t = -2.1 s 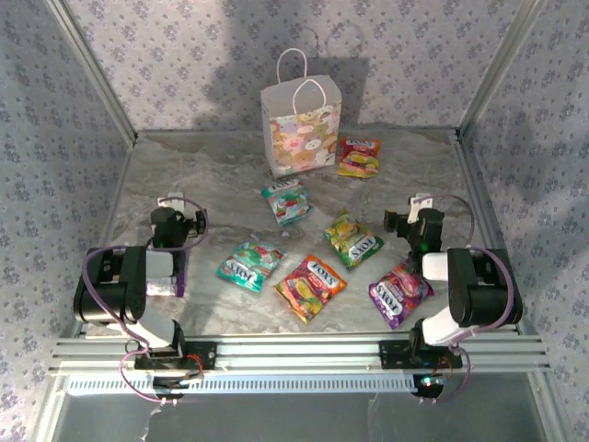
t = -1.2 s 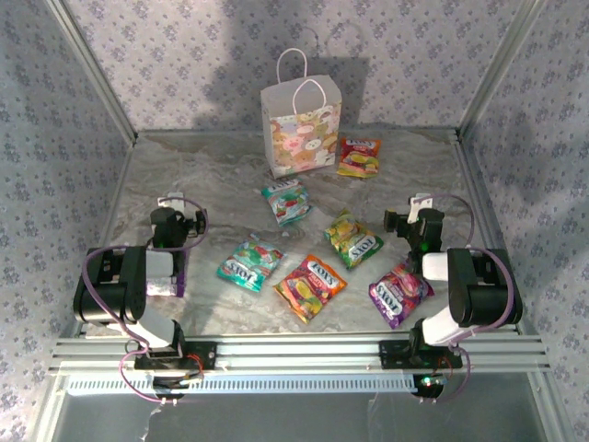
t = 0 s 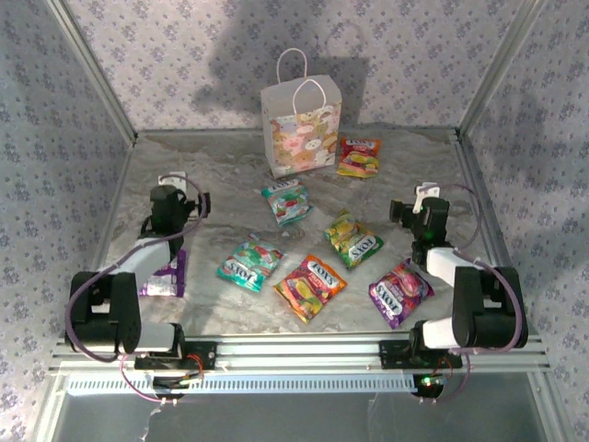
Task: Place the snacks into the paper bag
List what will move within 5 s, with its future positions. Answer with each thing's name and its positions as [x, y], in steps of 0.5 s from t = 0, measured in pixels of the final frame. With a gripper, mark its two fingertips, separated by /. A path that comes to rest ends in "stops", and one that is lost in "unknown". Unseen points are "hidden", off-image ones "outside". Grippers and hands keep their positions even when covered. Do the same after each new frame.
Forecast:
robot's left gripper: [169, 196]/[202, 195] [179, 155]/[214, 155] [195, 132]/[227, 131] [219, 111]/[244, 108] [242, 100]/[262, 94] [252, 110]/[270, 103] [255, 108]/[270, 101] [258, 106]/[268, 101] [261, 110]/[270, 105] [262, 111]/[267, 109] [257, 113]/[261, 111]
robot's right gripper: [398, 201]/[431, 204] [403, 180]/[439, 183] [407, 173]/[443, 178] [408, 172]/[445, 177] [400, 172]/[436, 174] [358, 173]/[392, 164] [340, 176]/[371, 164] [339, 179]/[370, 166] [341, 177]/[374, 165] stops

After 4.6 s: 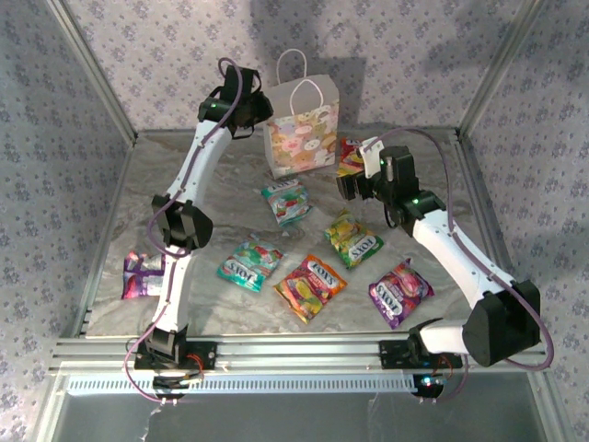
patterned paper bag: [300, 127] [292, 129] [287, 131] [283, 132] [280, 133] [276, 134] [272, 134] [242, 151] [214, 171] [217, 176] [225, 173]
robot's left gripper: [262, 112]/[266, 110] [254, 113]/[257, 111] [225, 109]/[228, 108] [210, 111]/[224, 106] [262, 114]/[281, 117] [263, 112]/[277, 115] [262, 109]/[262, 109] [235, 121]/[236, 122] [212, 136]/[213, 136] [224, 147]/[224, 147] [233, 143]/[234, 143]
robot's right gripper: [343, 177]/[375, 165] [343, 177]/[375, 165] [342, 178]/[374, 165] [335, 182]/[366, 168] [335, 182]/[367, 168] [337, 182]/[369, 168] [338, 182]/[370, 169] [341, 174]/[374, 168] [331, 170]/[364, 165] [328, 173]/[361, 167] [332, 175]/[365, 168]

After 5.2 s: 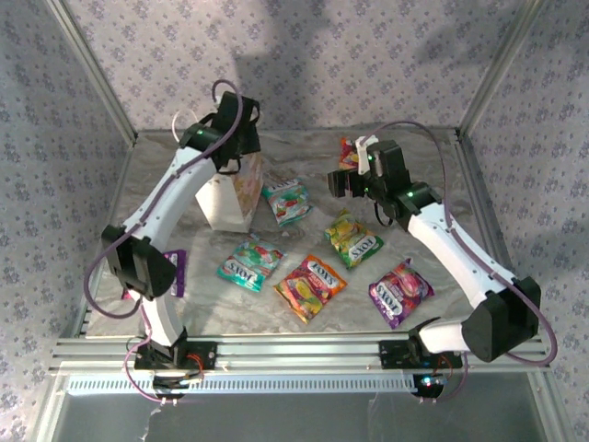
robot's left gripper: [242, 140]/[243, 140] [258, 141]/[262, 141] [247, 144]/[260, 141] [219, 136]/[235, 133] [169, 161]/[188, 156] [181, 160]/[205, 156] [184, 153]/[205, 149] [193, 150]/[204, 148] [200, 148]/[201, 147] stops
robot's right gripper: [334, 177]/[368, 170] [337, 184]/[371, 177] [337, 185]/[371, 178] [337, 187]/[371, 180] [331, 187]/[364, 180] [323, 189]/[355, 181] [318, 181]/[350, 172] [314, 180]/[345, 171] [312, 186]/[343, 177] [327, 180]/[359, 175] [355, 172]/[384, 176]

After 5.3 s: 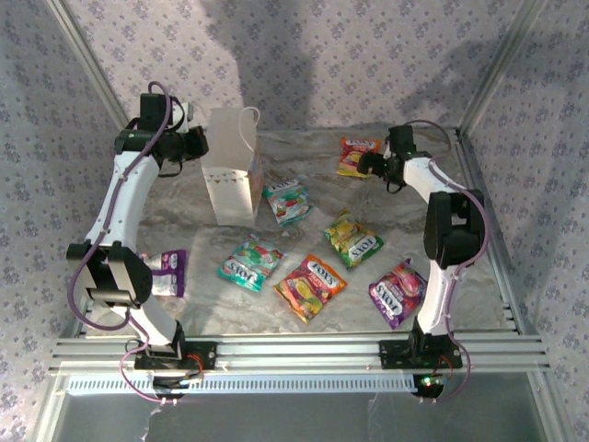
orange Fox's candy packet: [359, 157] [359, 157] [359, 157] [359, 157] [359, 160] [358, 164] [357, 170] [353, 161] [345, 149] [338, 137] [325, 124]
robot's right gripper: [363, 167]/[389, 176] [360, 156]/[383, 166] [358, 158]/[380, 168] [357, 159]/[375, 167] [361, 164]/[369, 167] [364, 170]/[368, 172] [362, 175]/[366, 176] [360, 162]/[363, 162] [354, 151]/[358, 152] [345, 143]/[348, 143] [332, 132]/[337, 132]

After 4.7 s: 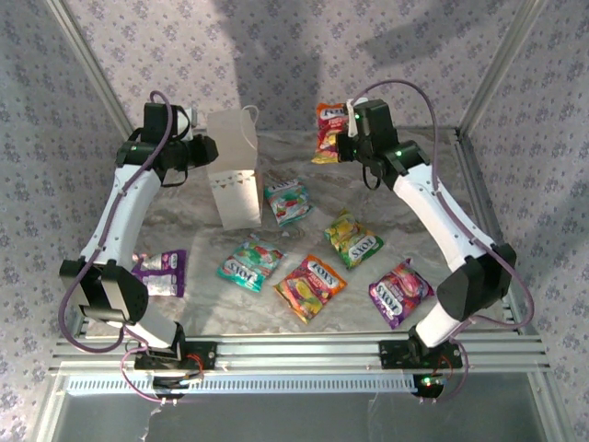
orange Fox's candy packet: [335, 133] [318, 119] [300, 106] [264, 104] [237, 108] [224, 116] [233, 115] [239, 118] [241, 124] [241, 129] [241, 132]
robot's right gripper: [341, 139]/[345, 139] [324, 129]/[328, 128] [307, 118]/[310, 117] [274, 118]/[278, 116] [248, 121]/[252, 118] [231, 124]/[236, 123] [236, 119]/[241, 118] [246, 130]/[251, 129] [246, 130]/[251, 128] [247, 138]/[253, 136] [245, 140]/[251, 137]

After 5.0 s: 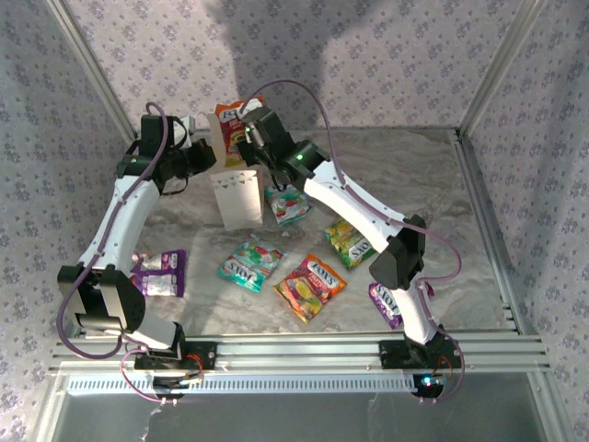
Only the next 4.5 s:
orange Fox's candy packet: [241, 132] [248, 160] hidden hidden hidden hidden hidden hidden hidden hidden
robot's left gripper: [213, 157]/[214, 157] [213, 157]/[214, 157] [214, 159]/[215, 158] [206, 163]/[213, 160] [203, 159]/[212, 155] [210, 160]/[212, 159] [229, 156]/[230, 156] [222, 158]/[223, 158] [216, 159]/[217, 159] [213, 160]/[215, 160]
robot's right gripper: [245, 140]/[251, 137] [243, 139]/[250, 136] [243, 139]/[250, 136] [258, 137]/[266, 134] [298, 135]/[307, 132] [324, 134]/[334, 134] [331, 146]/[341, 146] [330, 162]/[343, 163] [316, 183]/[329, 185] [309, 197]/[323, 202]

